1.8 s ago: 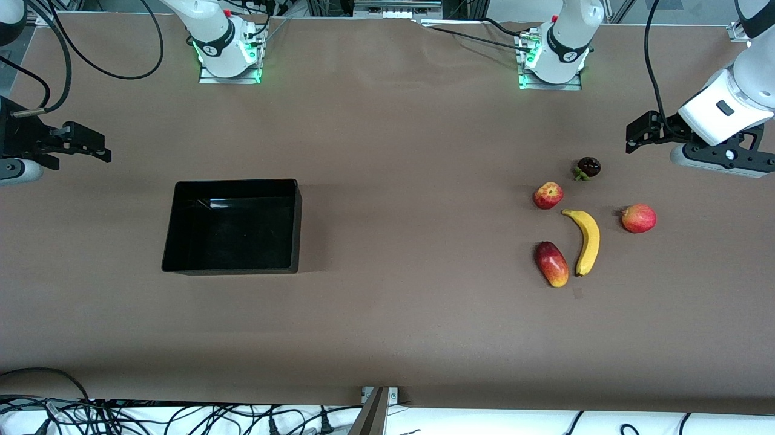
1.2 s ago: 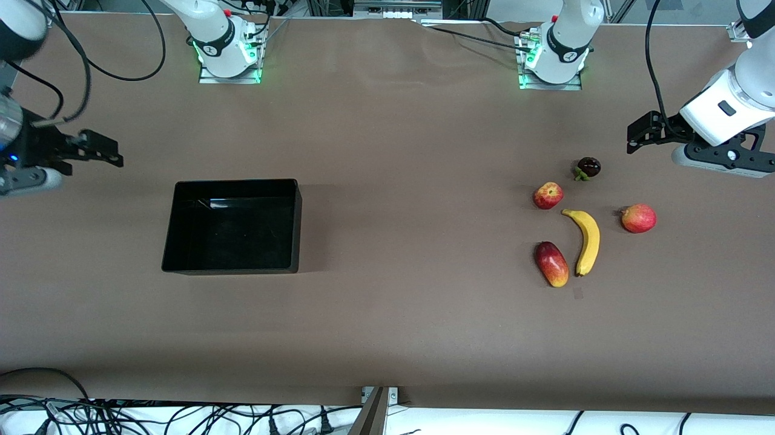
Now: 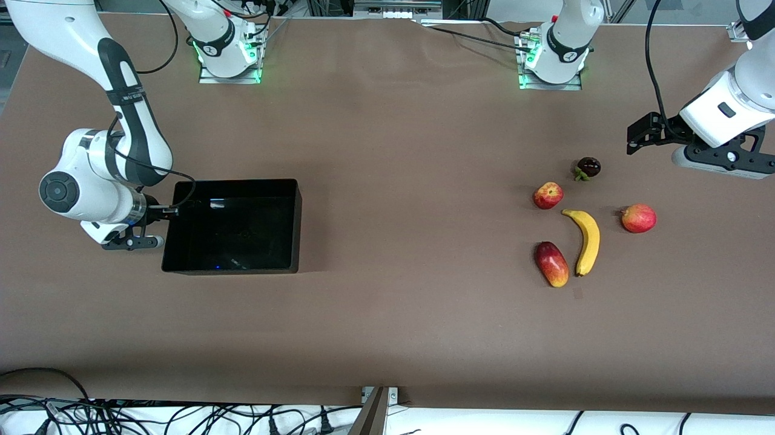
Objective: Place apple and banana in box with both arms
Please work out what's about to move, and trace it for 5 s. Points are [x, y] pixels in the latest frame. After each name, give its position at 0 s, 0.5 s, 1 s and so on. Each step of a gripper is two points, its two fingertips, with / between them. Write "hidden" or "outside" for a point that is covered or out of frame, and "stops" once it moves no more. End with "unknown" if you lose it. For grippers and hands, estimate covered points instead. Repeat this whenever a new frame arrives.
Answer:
black box: [232, 226] [248, 231] [277, 233] [377, 222] [449, 224] [467, 223] [473, 222] stops
robot's left gripper: [630, 151]/[679, 159] [629, 150]/[678, 157] [631, 148]/[679, 155] [631, 147]/[679, 154] [630, 145]/[678, 153] [611, 143]/[653, 150] [572, 172]/[608, 180] [558, 173]/[587, 189] [537, 176]/[563, 197] [538, 180]/[562, 201] [540, 190]/[557, 205]
robot's right gripper: [157, 217]/[184, 216] [174, 224]/[176, 224] [207, 236]/[210, 235] [314, 222]/[316, 222] [386, 217]/[388, 217] [405, 213]/[407, 213] [407, 212]/[418, 211] [376, 224]/[410, 222] [243, 233]/[284, 233] [141, 186]/[184, 183] [110, 162]/[154, 159]

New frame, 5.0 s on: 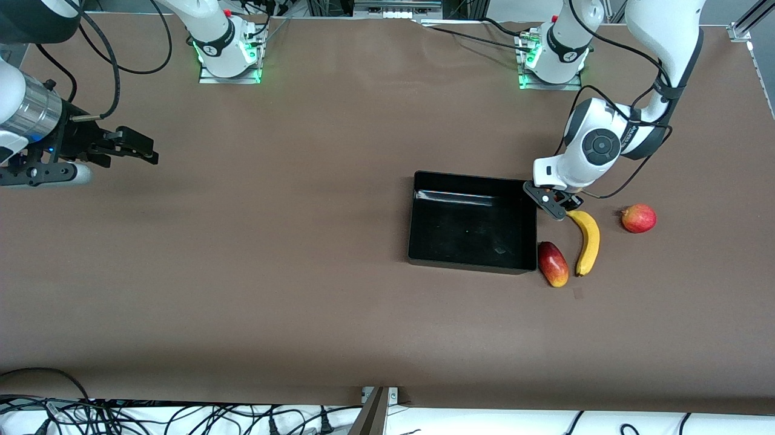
yellow banana: [586, 240] [586, 240] [586, 240] [586, 240] [586, 240] [586, 240] [586, 240] [586, 240] [581, 237] [566, 228] [550, 219]
robot's left gripper: [540, 190]/[557, 205] [565, 183]/[584, 198] [510, 190]/[533, 199] [490, 204]/[511, 211] [481, 202]/[503, 208] [489, 204]/[522, 211] [544, 218]/[582, 223] [585, 240]/[618, 253] [585, 241]/[609, 252] [596, 244]/[607, 249] [588, 229]/[601, 233]
robot's right gripper: [110, 162]/[154, 159] [103, 161]/[147, 158] [89, 162]/[136, 160] [82, 163]/[130, 162] stops

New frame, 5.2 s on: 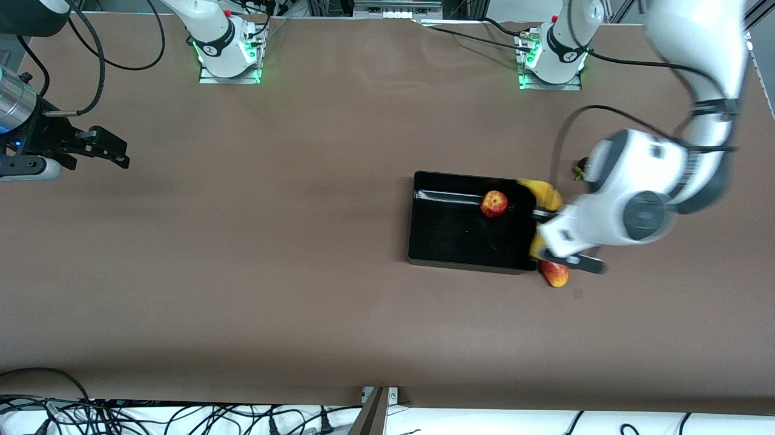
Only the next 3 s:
yellow banana: [544, 215] [516, 217] [488, 219] [461, 221] stops
robot's left gripper: [543, 219]/[557, 222] [466, 206]/[478, 207] [458, 217]/[470, 216] [454, 221]/[471, 220] [481, 223]/[518, 218] [571, 202]/[615, 201] [636, 173]/[687, 173]

